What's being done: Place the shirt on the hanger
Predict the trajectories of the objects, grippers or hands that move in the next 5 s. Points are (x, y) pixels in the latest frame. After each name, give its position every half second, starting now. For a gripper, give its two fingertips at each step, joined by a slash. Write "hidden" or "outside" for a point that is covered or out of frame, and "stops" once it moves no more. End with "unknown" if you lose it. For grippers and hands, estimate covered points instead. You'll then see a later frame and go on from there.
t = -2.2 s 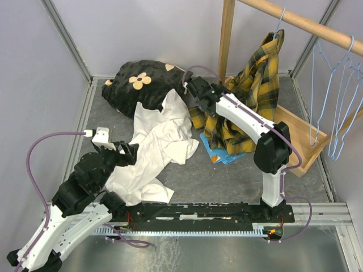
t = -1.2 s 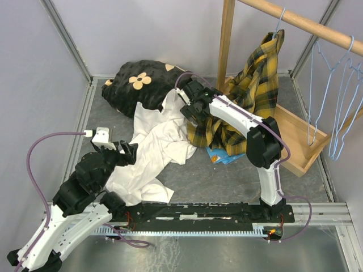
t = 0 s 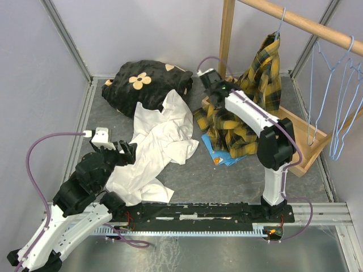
yellow plaid shirt: (248, 107) (248, 106) (247, 105) (248, 103) (249, 101) (250, 100) (250, 101) (252, 96) (253, 95) stops
robot's right gripper: (224, 102)/(224, 102) (240, 92)/(252, 87) (214, 89)/(230, 80) (198, 110)/(210, 99) (206, 117)/(218, 107) (213, 114)/(214, 114) (216, 109)/(216, 109) (242, 91)/(242, 91) (244, 93)/(251, 90) (210, 101)/(226, 88) (209, 123)/(223, 111)

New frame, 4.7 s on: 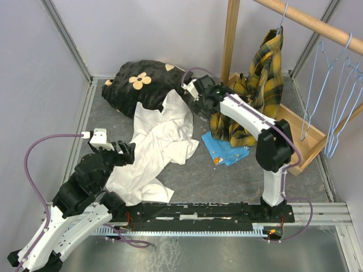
yellow plaid shirt: (256, 95) (256, 94) (255, 93) (262, 88) (266, 83) (265, 80) (263, 80) stops
robot's right gripper: (207, 117)/(220, 102) (210, 123)/(224, 112) (219, 122)/(226, 115) (243, 103)/(243, 103) (254, 94)/(255, 93) (249, 96)/(254, 95) (232, 94)/(245, 88) (226, 104)/(241, 97) (229, 120)/(242, 110) (239, 123)/(248, 114) (245, 109)/(245, 109)

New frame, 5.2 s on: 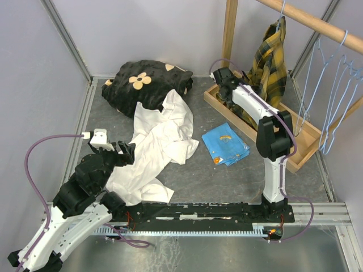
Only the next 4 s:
robot's right gripper: (242, 101)/(242, 101) (229, 96)/(234, 92) (201, 96)/(211, 86) (230, 83)/(252, 74) (250, 68)/(275, 70) (248, 63)/(265, 66) (219, 47)/(239, 47) (239, 74)/(265, 69) (259, 137)/(283, 130)

